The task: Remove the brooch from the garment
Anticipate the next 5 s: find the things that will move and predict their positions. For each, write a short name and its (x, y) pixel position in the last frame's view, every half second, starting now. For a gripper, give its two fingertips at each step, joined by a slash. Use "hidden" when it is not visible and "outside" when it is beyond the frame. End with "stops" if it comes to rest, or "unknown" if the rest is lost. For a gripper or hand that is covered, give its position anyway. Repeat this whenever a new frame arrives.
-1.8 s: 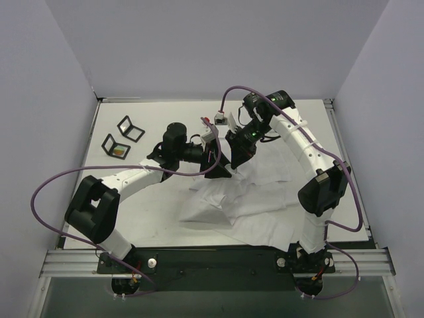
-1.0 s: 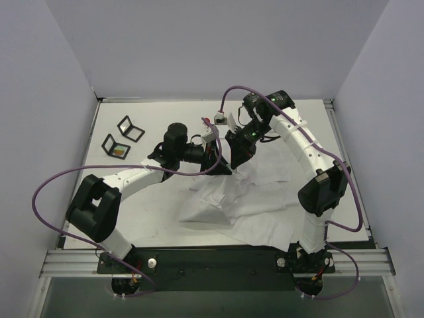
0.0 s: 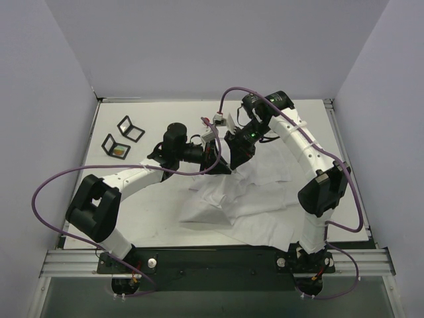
round white brooch: (231, 169) (231, 168) (231, 166) (231, 165) (233, 161) (233, 157) (232, 155) (231, 152) (233, 147) (248, 139) (254, 143)
white shirt: (243, 192) (243, 191) (243, 191) (243, 190) (243, 189) (243, 188) (243, 187) (243, 187) (242, 186) (238, 182) (234, 180)
robot's left gripper: (232, 170)/(232, 171) (232, 167)/(232, 172) (230, 162)/(230, 170) (230, 161)/(230, 171) (228, 157)/(228, 171) (225, 162)/(226, 173) (225, 169)/(225, 169) (226, 169)/(226, 169) (226, 169)/(226, 169) (200, 160)/(200, 160) (185, 149)/(195, 157)
robot's right gripper: (231, 168)/(232, 167) (232, 167)/(232, 166) (234, 165)/(234, 164) (234, 164)/(234, 162) (237, 160)/(238, 159) (235, 155)/(236, 154) (235, 154)/(236, 153) (234, 153)/(235, 152) (232, 146)/(233, 145) (256, 135)/(257, 135) (255, 147)/(256, 146)

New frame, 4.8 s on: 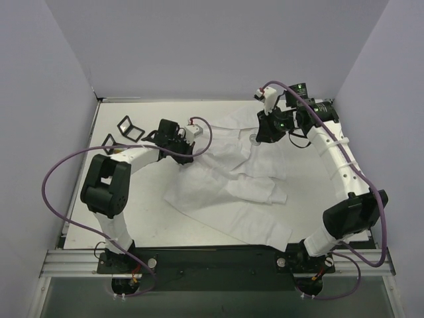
round white brooch: (255, 140) (252, 149) (247, 153) (237, 167) (236, 174) (234, 177) stops
robot's left gripper: (192, 160)/(193, 160) (183, 123)/(197, 136) (187, 122)/(200, 133) (212, 142)/(215, 159) (222, 160)/(220, 178) (227, 165)/(225, 182) (231, 167)/(230, 181) (232, 170)/(231, 182) (233, 172)/(232, 184) (235, 175)/(233, 185) (235, 177)/(234, 184)
robot's right gripper: (258, 139)/(259, 138) (255, 149)/(256, 148) (251, 151)/(252, 150) (241, 166)/(241, 165) (239, 172)/(240, 171) (237, 175)/(237, 174) stops

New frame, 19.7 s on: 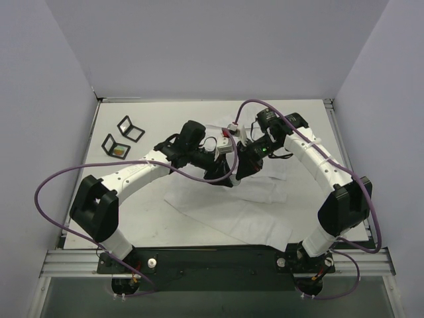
round white brooch: (235, 180) (235, 178) (235, 177) (235, 176) (236, 175) stops
robot's left gripper: (234, 179)/(233, 186) (235, 178)/(234, 184) (235, 177)/(235, 182) (235, 176)/(235, 178) (235, 176)/(235, 177) (236, 174)/(236, 175) (234, 176)/(234, 178) (233, 177)/(233, 180) (235, 184)/(234, 190) (229, 168)/(230, 176) (233, 165)/(234, 179)

